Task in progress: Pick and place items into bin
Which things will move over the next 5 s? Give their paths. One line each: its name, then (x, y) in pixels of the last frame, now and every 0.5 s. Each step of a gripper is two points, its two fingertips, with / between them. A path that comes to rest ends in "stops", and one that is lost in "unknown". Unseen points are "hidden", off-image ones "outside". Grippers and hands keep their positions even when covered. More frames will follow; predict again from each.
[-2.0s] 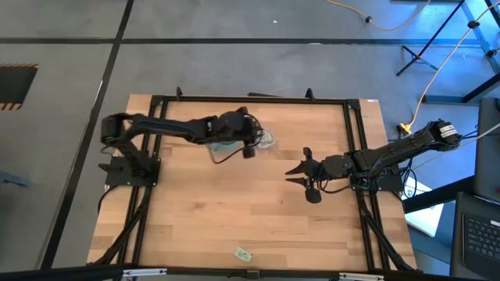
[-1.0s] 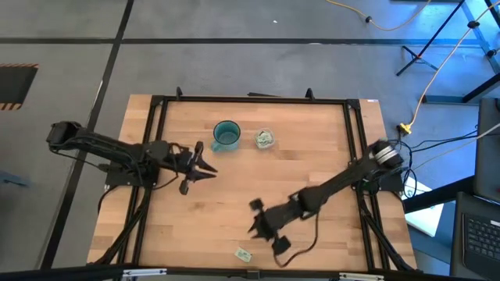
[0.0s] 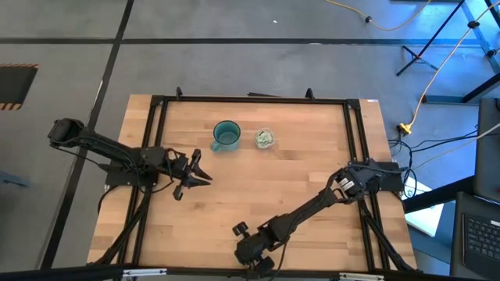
robot's left gripper: (213, 179)/(211, 183) (213, 179)/(211, 183) (212, 179)/(211, 182) (213, 178)/(212, 181) (214, 174)/(213, 178) (214, 173)/(213, 176) (212, 146)/(213, 149) (207, 123)/(208, 125) (198, 112)/(199, 114) (188, 116)/(189, 117) (186, 117)/(187, 118)
robot's right gripper: (242, 255)/(241, 253) (243, 247)/(243, 247) (254, 178)/(254, 177) (262, 136)/(262, 136) (266, 136)/(266, 136) (264, 136)/(264, 135) (266, 132)/(268, 127) (292, 121)/(295, 116) (309, 130)/(311, 125) (316, 131)/(318, 127) (320, 133)/(322, 128)

